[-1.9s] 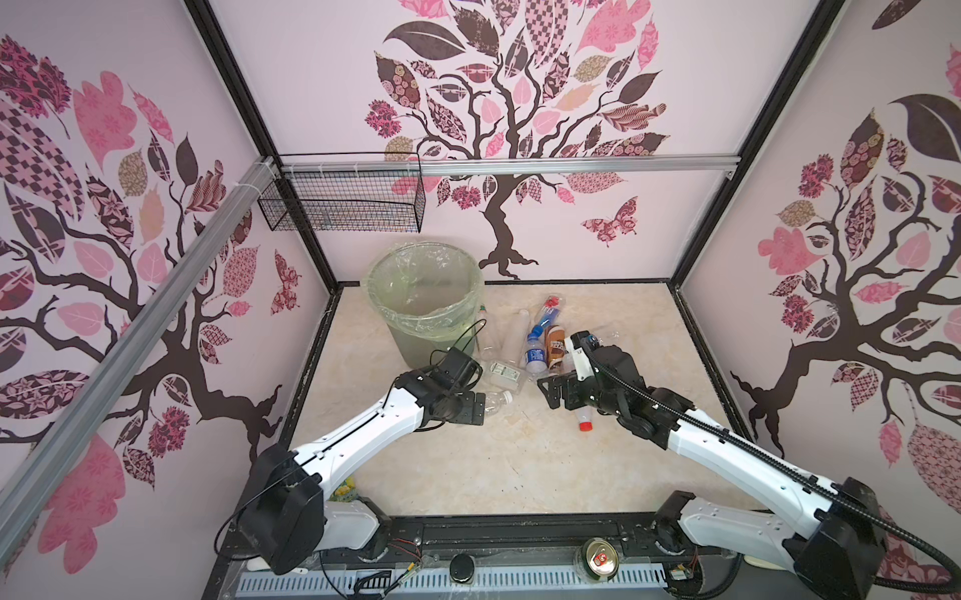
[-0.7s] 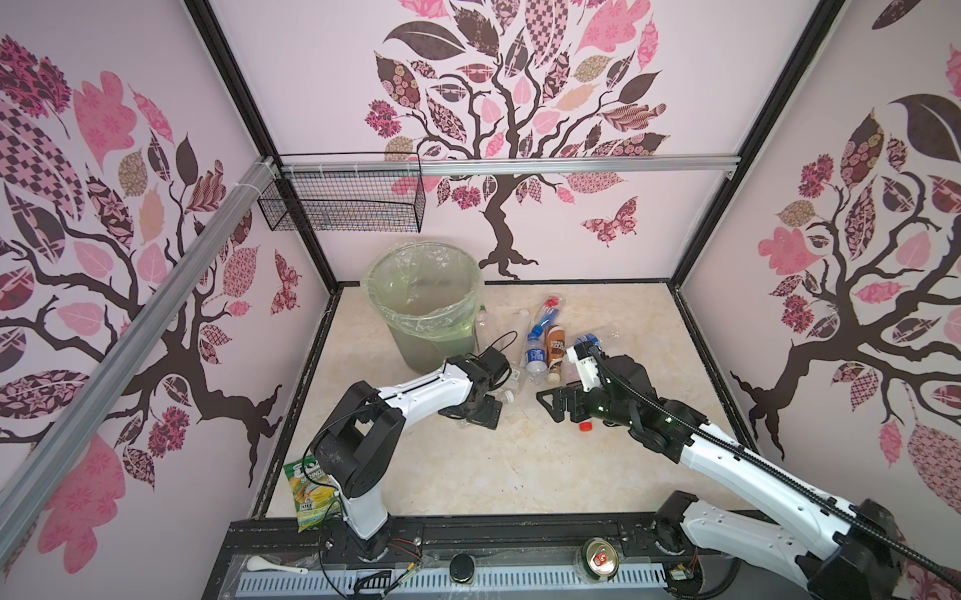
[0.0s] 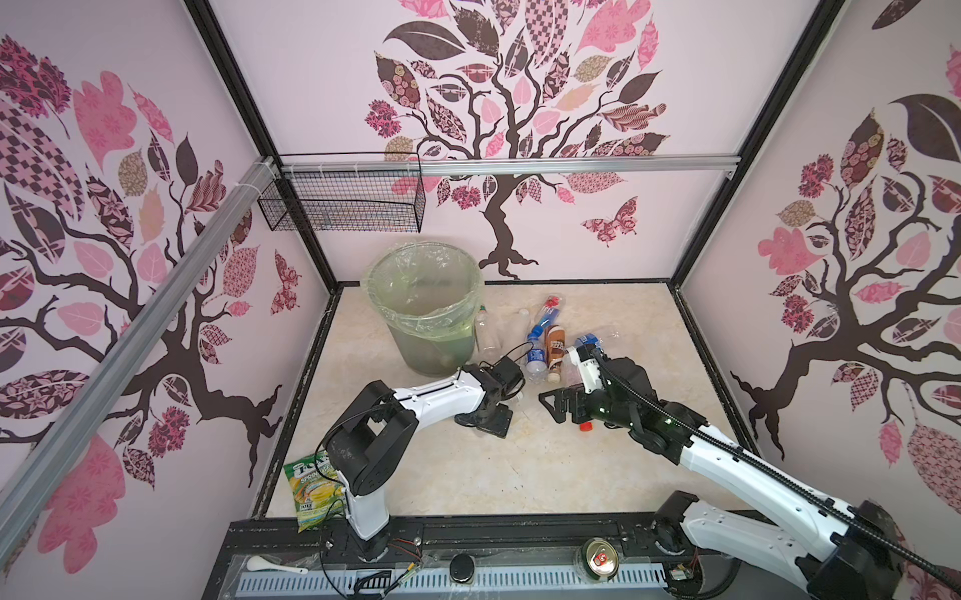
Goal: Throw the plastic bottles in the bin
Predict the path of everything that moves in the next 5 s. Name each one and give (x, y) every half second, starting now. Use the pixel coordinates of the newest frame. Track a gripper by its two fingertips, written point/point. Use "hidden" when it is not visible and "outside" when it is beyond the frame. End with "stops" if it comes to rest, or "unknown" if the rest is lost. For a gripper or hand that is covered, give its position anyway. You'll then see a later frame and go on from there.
clear unlabeled plastic bottle: hidden hidden hidden (517, 369) (519, 365) (517, 364) (513, 364) (513, 359) (516, 332) (556, 251) (512, 222)
robot's left gripper: (470, 420)/(499, 430) (478, 424)/(499, 430) (495, 411)/(515, 415) (504, 400)/(524, 404) (507, 396)/(526, 400) (505, 394)/(525, 399) (502, 394)/(522, 398) (498, 392)/(524, 397) (474, 372)/(512, 375) (445, 307)/(486, 303) (429, 302)/(472, 296)
robot's right gripper: (540, 397)/(569, 390) (550, 391)/(579, 389) (550, 384)/(577, 388) (543, 339)/(560, 351) (530, 327)/(541, 339) (520, 331)/(529, 339) (515, 332)/(522, 338) (517, 333)/(523, 338) (520, 297)/(528, 301) (572, 206)/(583, 211) (566, 151)/(574, 158)

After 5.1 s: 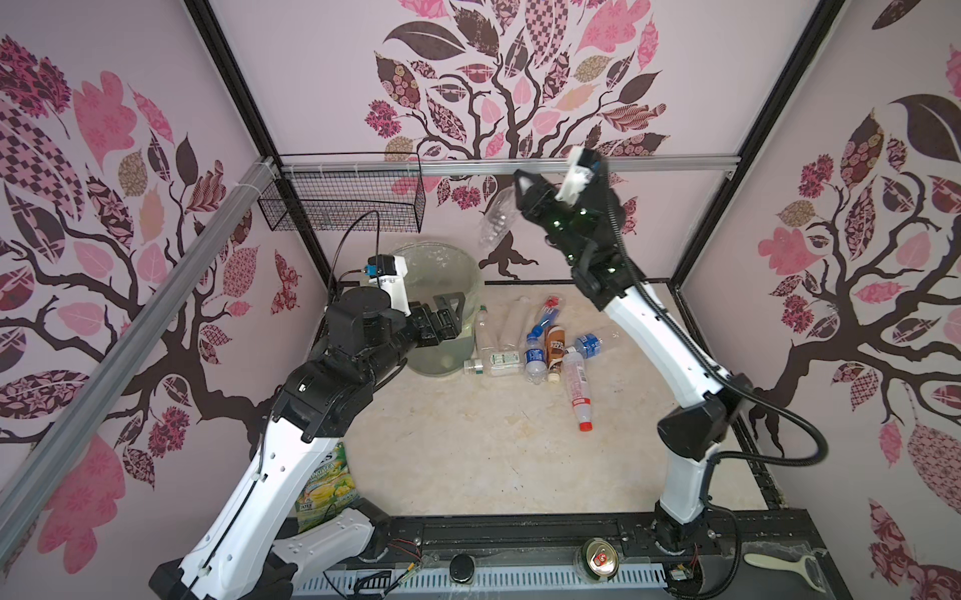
clear unlabeled plastic bottle: (499, 219) (416, 268) hidden hidden hidden hidden hidden hidden hidden hidden hidden
clear bottle with red cap: (580, 391) (580, 391) (580, 391) (580, 391) (580, 391) (580, 391) (578, 391) (576, 390) (575, 390) (577, 374) (563, 301)
robot's left gripper: (422, 304)/(464, 297) (407, 317)/(447, 308) (413, 324)/(451, 315) (443, 336)/(482, 330) (479, 358)/(519, 359) (492, 373)/(531, 374) (498, 377)/(536, 379) (500, 379)/(538, 382) (501, 381)/(539, 384) (493, 374)/(532, 376) (471, 343)/(511, 342)
robot's right gripper: (514, 172)/(526, 179) (452, 219)/(479, 229) (466, 227)/(497, 234) (543, 261)/(576, 266) (567, 334)/(603, 336) (571, 379)/(606, 382) (564, 384)/(598, 387) (562, 381)/(586, 382) (563, 383)/(581, 383) (565, 366)/(582, 367) (549, 290)/(564, 291)

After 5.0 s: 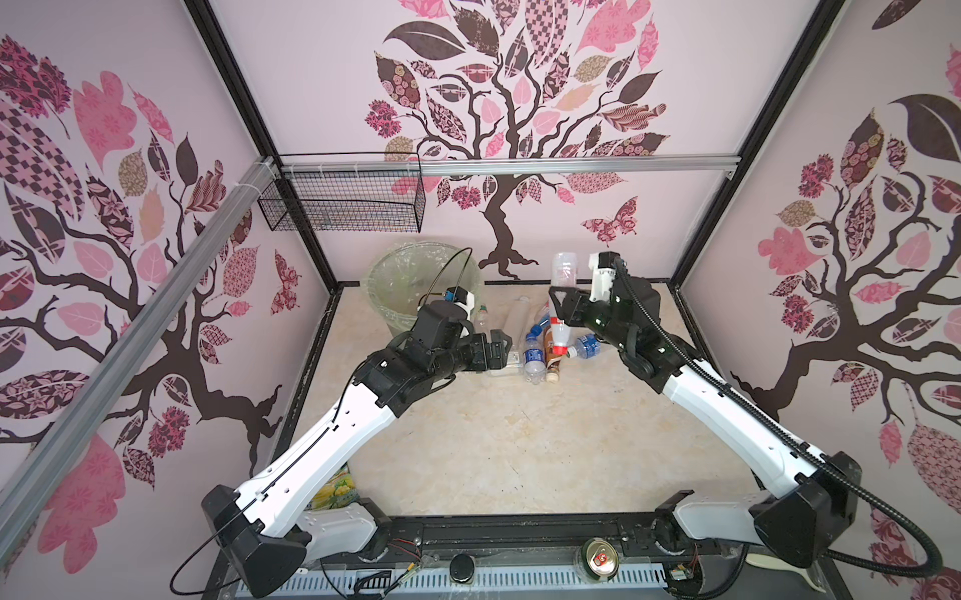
clear bottle with red cap: (563, 301) (534, 223) (520, 201) (457, 278) hidden hidden hidden hidden hidden hidden hidden
robot's left gripper: (471, 343)/(511, 342) (420, 305)/(458, 294) (409, 303)/(445, 289) (385, 315)/(414, 296) (390, 321)/(417, 301) (406, 330)/(436, 314) (468, 352)/(507, 349) (494, 373)/(533, 372) (511, 382)/(547, 378) (515, 378)/(546, 369) (522, 370)/(549, 358)
robot's right gripper: (549, 290)/(564, 292) (505, 222)/(519, 222) (546, 119)/(563, 125) (410, 234)/(443, 233) (429, 217)/(466, 215) (506, 241)/(542, 241) (566, 294)/(603, 295) (589, 356)/(627, 358) (591, 374)/(628, 378) stops

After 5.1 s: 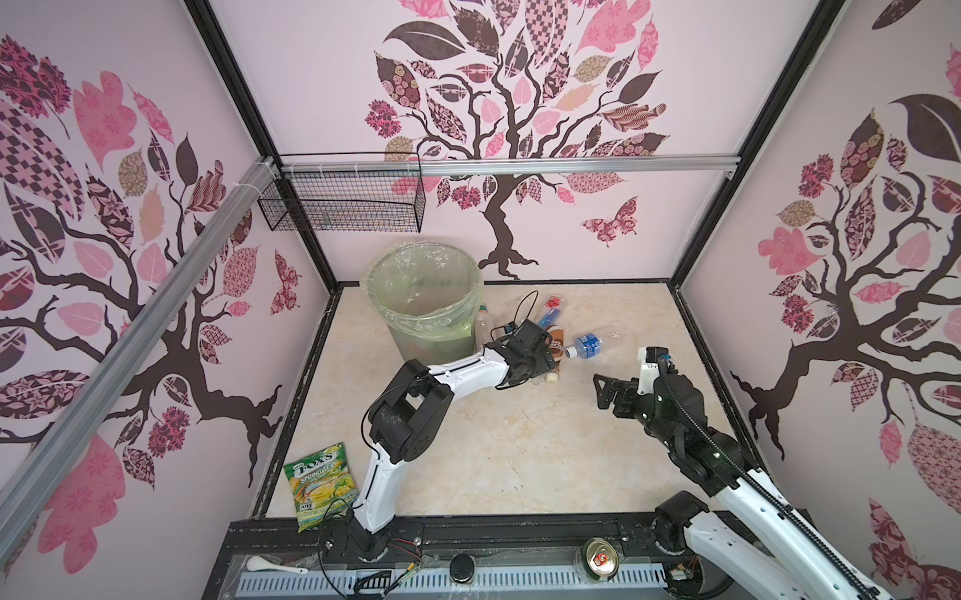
blue-labeled bottle with blue cap: hidden hidden hidden hidden (547, 365) (552, 366) (551, 365) (551, 364) (551, 363) (552, 346) (554, 316)
robot's left gripper: (522, 372)/(549, 359) (525, 375)/(547, 366) (528, 377)/(545, 370) (523, 388)/(540, 385) (534, 383)/(552, 384) (539, 382)/(556, 387) (539, 381)/(556, 386) (538, 381)/(555, 386) (535, 380)/(557, 386) (522, 373)/(555, 381) (483, 346)/(522, 349)
robot's right gripper: (595, 377)/(631, 381) (595, 377)/(631, 380) (595, 375)/(631, 379) (583, 374)/(617, 379) (584, 358)/(609, 373) (576, 333)/(592, 348) (562, 326)/(574, 339) (553, 333)/(560, 339) (554, 333)/(561, 338) (557, 331)/(564, 337) (564, 281)/(572, 286)

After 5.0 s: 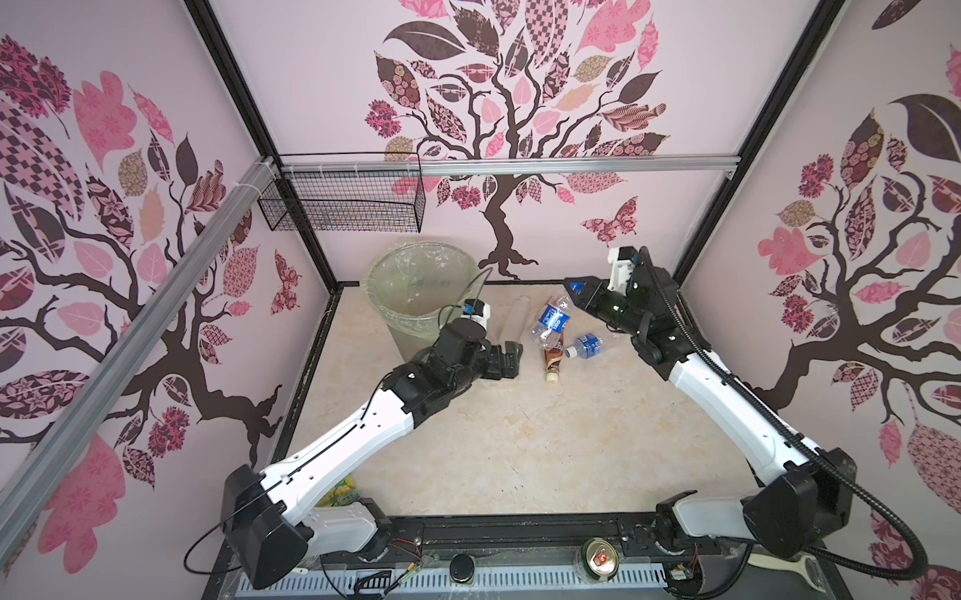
blue-labeled bottle with blue cap: (554, 316) (575, 210) (530, 167) hidden hidden hidden hidden hidden hidden hidden hidden
robot's left gripper: (483, 346)/(522, 349) (419, 310)/(459, 301) (392, 310)/(429, 294) (388, 323)/(422, 306) (396, 340)/(429, 324) (440, 383)/(474, 372) (445, 418)/(475, 400) (436, 426)/(464, 405) stops
robot's right gripper: (564, 281)/(572, 286) (600, 163)/(609, 168) (555, 123)/(565, 129) (438, 235)/(470, 238) (466, 214)/(502, 217) (538, 288)/(573, 289) (514, 344)/(544, 343) (488, 353)/(517, 349) (488, 376)/(516, 370) (489, 393)/(517, 383) (485, 390)/(513, 376)

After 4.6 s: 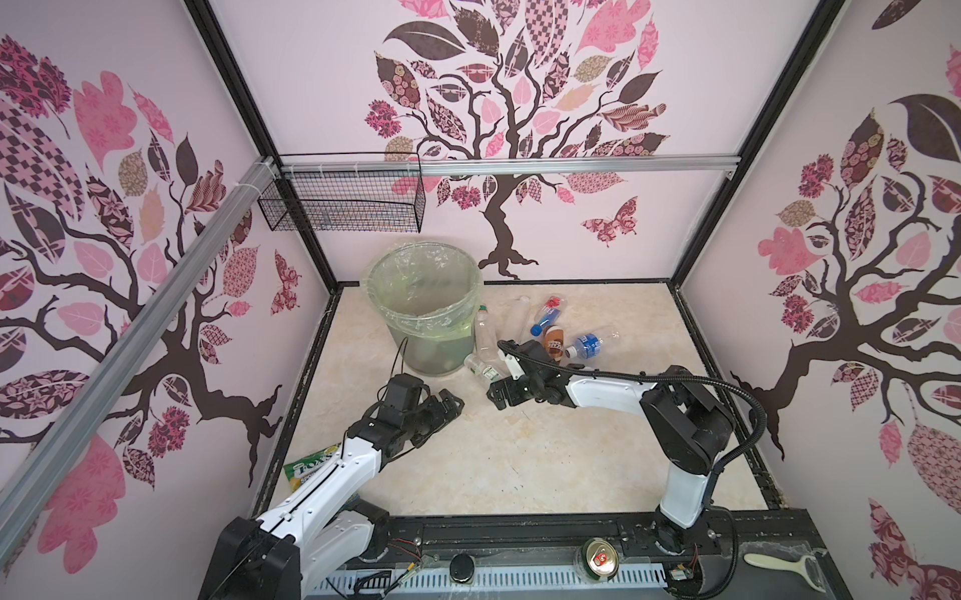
square bottle with white label: (491, 375) (496, 376) (501, 377) (508, 375) (523, 361) (526, 357) (526, 355) (526, 352) (490, 291) hidden hidden
robot's left gripper: (437, 425)/(464, 405) (435, 424)/(462, 403) (435, 425)/(461, 403) (452, 396)/(480, 380) (478, 345)/(508, 332) (496, 334)/(520, 327) (501, 327)/(517, 323) (506, 317)/(520, 313) (464, 253)/(481, 248) (374, 142)/(400, 136) (387, 235)/(431, 227)
robot's right gripper: (489, 394)/(517, 383) (485, 393)/(511, 379) (492, 393)/(509, 384) (506, 395)/(523, 386) (518, 378)/(535, 369) (520, 377)/(536, 368) (519, 378)/(535, 369) (516, 380)/(542, 365) (529, 368)/(560, 352) (525, 366)/(558, 350) (516, 363)/(548, 346)

